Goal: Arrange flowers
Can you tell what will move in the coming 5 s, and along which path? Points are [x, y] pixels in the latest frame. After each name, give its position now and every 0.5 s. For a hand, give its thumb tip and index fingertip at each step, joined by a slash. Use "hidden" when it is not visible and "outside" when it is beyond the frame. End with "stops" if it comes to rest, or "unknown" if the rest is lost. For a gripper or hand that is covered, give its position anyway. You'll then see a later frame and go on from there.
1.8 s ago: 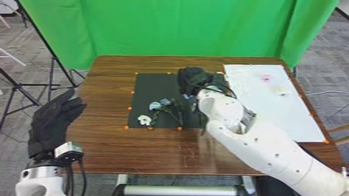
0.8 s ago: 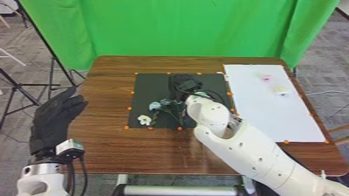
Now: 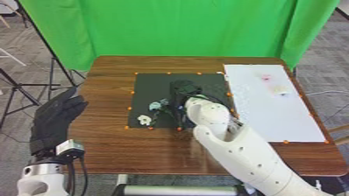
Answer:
right hand: [179, 107]/[172, 102] [185, 89]/[177, 86] [230, 78]/[221, 75] [275, 86]/[266, 83] [280, 91]/[271, 89] [285, 96]/[276, 95] [282, 100]/[275, 100] [282, 102]/[277, 100] [279, 96]/[273, 93] [249, 85]/[244, 81] [229, 86]/[224, 83]

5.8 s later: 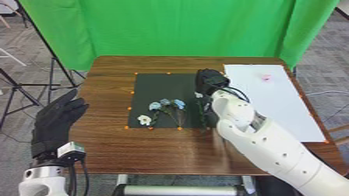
green leafy sprig: [202, 117] [206, 116] [209, 116] [211, 116] stops
right hand: [203, 95]/[198, 91] [201, 100]/[196, 97] [202, 101]/[194, 98] [203, 99]/[194, 95] [204, 95]/[195, 91] [239, 80]/[229, 77] [261, 79]/[252, 77] [266, 81]/[257, 81] [269, 82]/[262, 81] [268, 84]/[261, 84] [267, 87]/[262, 86]

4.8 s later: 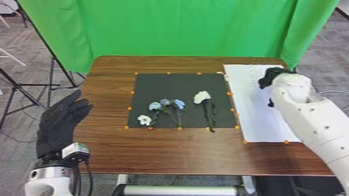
pink flower: hidden hidden [261, 90] [248, 90] [232, 107] [222, 113] [221, 115] [223, 115] stops
left hand: [92, 106]/[87, 100] [92, 106]/[87, 100] [93, 106]/[88, 100] [94, 107]/[88, 101] [94, 107]/[89, 101] [94, 107]/[88, 101] [93, 107]/[88, 101] [92, 107]/[87, 101] [91, 108]/[85, 102] [89, 109]/[83, 102] [84, 109]/[78, 103]
right hand: [268, 85]/[261, 85] [267, 90]/[262, 87] [262, 90]/[257, 86] [249, 90]/[244, 87] [234, 106]/[229, 103] [225, 113]/[220, 109] [224, 114]/[218, 110] [224, 114]/[215, 109] [236, 110]/[227, 101] [247, 107]/[239, 92] [260, 101]/[261, 91]

